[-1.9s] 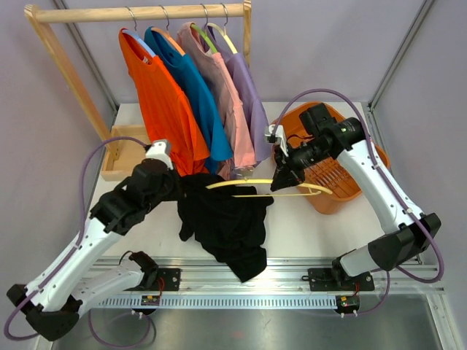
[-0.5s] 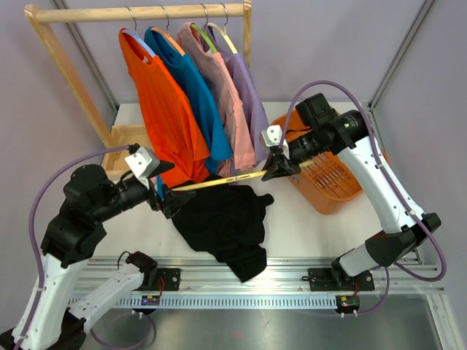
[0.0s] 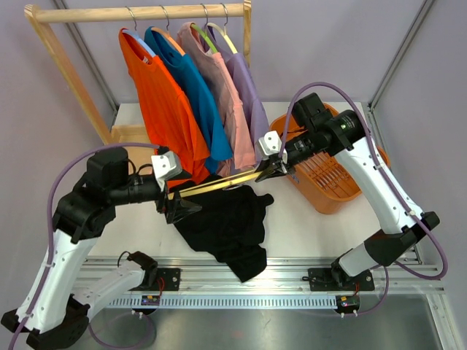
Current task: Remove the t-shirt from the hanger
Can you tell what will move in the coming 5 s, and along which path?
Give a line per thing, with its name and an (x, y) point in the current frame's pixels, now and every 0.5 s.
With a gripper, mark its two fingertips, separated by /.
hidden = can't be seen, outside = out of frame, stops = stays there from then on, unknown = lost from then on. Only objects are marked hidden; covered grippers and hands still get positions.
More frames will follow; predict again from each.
yellow hanger: (232, 181) (226, 184) (219, 187) (217, 191) (192, 158) (161, 122) (133, 100) (105, 78) (91, 61) (91, 62) (87, 68)
robot's left gripper: (192, 177)/(202, 206) (185, 184)/(194, 205) (182, 186)/(187, 198) (187, 196)/(188, 198) (178, 202)/(180, 204) (112, 147)/(115, 148) (97, 149)/(100, 148) (90, 95)/(93, 94) (88, 71)/(91, 71) (90, 74)/(92, 74) (81, 83)/(101, 75)
robot's right gripper: (254, 179)/(254, 177) (249, 181)/(248, 179) (245, 184)/(244, 182) (244, 185)/(241, 179) (279, 143)/(277, 121) (299, 134)/(305, 120) (298, 137)/(304, 124) (298, 142)/(304, 129) (297, 149)/(301, 135) (296, 152)/(299, 139) (296, 159)/(297, 144)

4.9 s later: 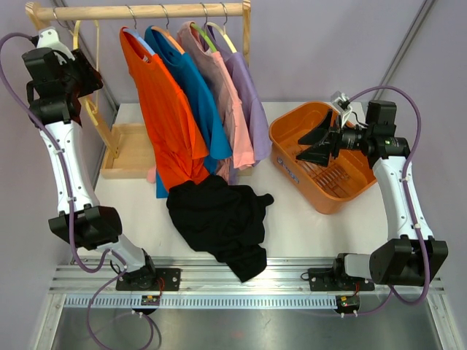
black t-shirt: (222, 222) (222, 222) (222, 222) (221, 225) (241, 226) (273, 191) (309, 131) (330, 116) (319, 161) stops
yellow hanger: (86, 69) (93, 66) (90, 67) (80, 69) (80, 68) (79, 66) (76, 66) (79, 66) (84, 68) (87, 68) (88, 69)
orange t-shirt: (167, 117) (167, 117) (167, 117) (168, 118) (169, 123) stops
robot's left gripper: (83, 80)/(97, 74) (71, 114)/(101, 98) (83, 170)/(112, 154) (100, 198)/(127, 181) (107, 203)/(133, 187) (110, 203)/(135, 187) (110, 196)/(135, 181) (110, 191)/(134, 177) (121, 164)/(145, 157) (126, 150)/(145, 141) (149, 122)/(169, 113)
robot's right gripper: (297, 156)/(298, 142) (267, 214)/(259, 192) (243, 239)/(240, 213) (234, 239)/(232, 222) (247, 234)/(246, 232) (277, 175)/(277, 172) (343, 81)/(345, 80) (339, 102)/(340, 101) (319, 158)/(321, 158) (321, 136)/(337, 130) (316, 143)/(331, 137)

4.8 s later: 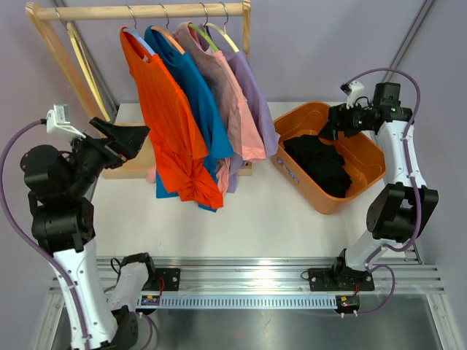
orange t-shirt: (171, 126) (171, 126) (171, 126) (171, 126) (168, 126) (165, 126) (164, 127) (162, 132) (168, 154) (173, 176) (176, 180)
light blue hanger: (152, 66) (152, 66) (152, 66) (152, 66) (151, 63) (147, 61) (142, 65) (140, 81) (151, 119) (162, 157) (169, 164)
robot's left gripper: (129, 135)/(148, 125) (138, 86)/(161, 70) (127, 58)/(139, 40) (138, 46)/(145, 33) (149, 41)/(151, 36) (150, 39)/(150, 39) (143, 40)/(143, 40) (144, 59)/(144, 59) (154, 93)/(154, 93) (173, 152)/(173, 152) (176, 181)/(176, 181)
robot's right gripper: (319, 135)/(336, 129) (313, 145)/(328, 140) (312, 145)/(327, 140) (312, 145)/(327, 140) (313, 144)/(327, 139) (313, 144)/(327, 138) (313, 144)/(327, 137) (309, 157)/(319, 145) (297, 172)/(301, 152) (269, 192)/(257, 160) (214, 145)/(222, 128)

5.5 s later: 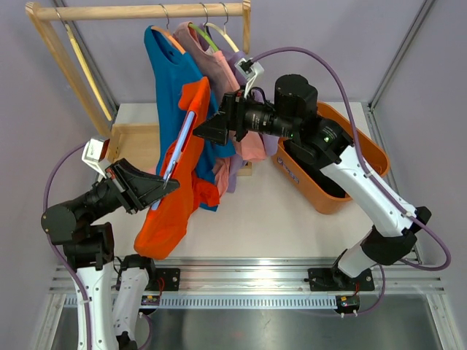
orange t-shirt: (176, 179) (178, 174) (179, 168) (194, 155) (208, 142) (208, 141) (207, 147) (207, 165) (208, 185) (208, 195) (208, 199)
light blue hanger: (170, 164) (171, 159) (173, 152) (183, 145) (192, 139) (194, 136) (196, 142) (198, 161) (199, 183) (199, 193) (198, 194)
robot's left gripper: (177, 181)/(177, 181) (178, 181)/(178, 181) (178, 170)/(178, 171) (190, 159)/(190, 160) (195, 159)/(194, 160) (196, 159)/(196, 159) (195, 171)/(195, 172) (195, 180)/(195, 180) (194, 207)/(194, 207) (193, 211)/(193, 212) (191, 214)/(191, 215)
robot's right gripper: (194, 131)/(207, 122) (195, 120)/(196, 120) (198, 109)/(198, 109) (189, 125)/(189, 125) (197, 123)/(197, 123) (213, 82)/(213, 82) (234, 56)/(234, 56) (241, 45)/(241, 45) (265, 78)/(266, 78) (271, 142)/(271, 112) (266, 147)/(263, 122)

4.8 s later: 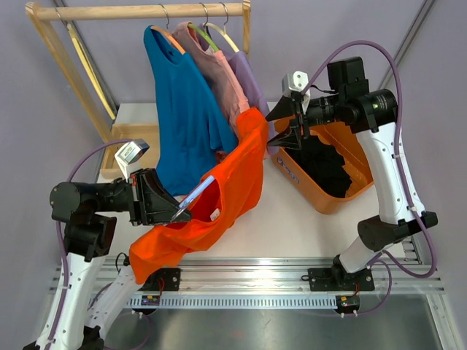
orange t-shirt: (208, 198) (210, 198) (219, 190) (227, 183) (225, 185) (223, 188) (220, 191) (217, 192) (220, 189) (226, 185) (218, 191)
light blue hanger: (198, 195) (199, 194) (201, 191) (202, 188) (202, 185) (201, 181) (201, 177) (200, 179) (202, 176) (208, 168) (205, 161)
robot's left gripper: (191, 214)/(191, 214) (192, 212)/(192, 212) (193, 211)/(193, 211) (196, 209)/(195, 209) (197, 200)/(197, 200) (196, 191)/(195, 191) (201, 187)/(201, 188) (201, 189)/(201, 189) (201, 189)/(201, 189) (203, 180)/(203, 180) (200, 172)/(200, 172)
robot's right gripper: (266, 143)/(265, 120) (266, 152)/(262, 130) (255, 129)/(255, 129) (315, 97)/(315, 97) (311, 107)/(311, 107) (272, 147)/(272, 147) (275, 130)/(280, 121) (263, 131)/(270, 116) (271, 116)/(271, 116) (284, 116)/(284, 116) (275, 136)/(275, 136)

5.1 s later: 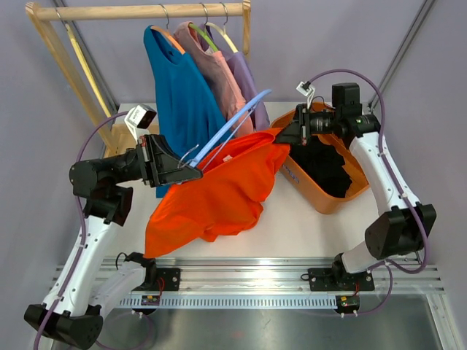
orange t-shirt: (217, 192) (212, 206) (208, 217) (208, 218) (210, 218) (218, 212) (218, 204) (216, 202) (217, 205) (218, 208) (217, 212)
light blue hanger: (205, 160) (210, 171) (215, 181) (217, 187) (230, 188) (255, 183) (251, 173) (248, 172) (261, 173) (274, 173) (275, 170)
robot's left gripper: (200, 172)/(200, 172) (217, 176)/(217, 176) (225, 188)/(225, 188) (228, 191)/(228, 191) (229, 179)/(229, 179) (196, 151)/(209, 155) (188, 180)/(206, 177) (199, 171)/(205, 170) (189, 163)/(189, 163) (176, 180)/(176, 180) (168, 192)/(191, 193)
robot's right gripper: (274, 141)/(274, 141) (274, 164)/(275, 151) (267, 169)/(259, 144) (242, 174)/(235, 160) (249, 181)/(248, 179) (262, 181)/(262, 179) (250, 168)/(251, 166) (248, 167)/(249, 165) (257, 169)/(258, 168) (285, 167)/(285, 165) (288, 170)/(288, 168)

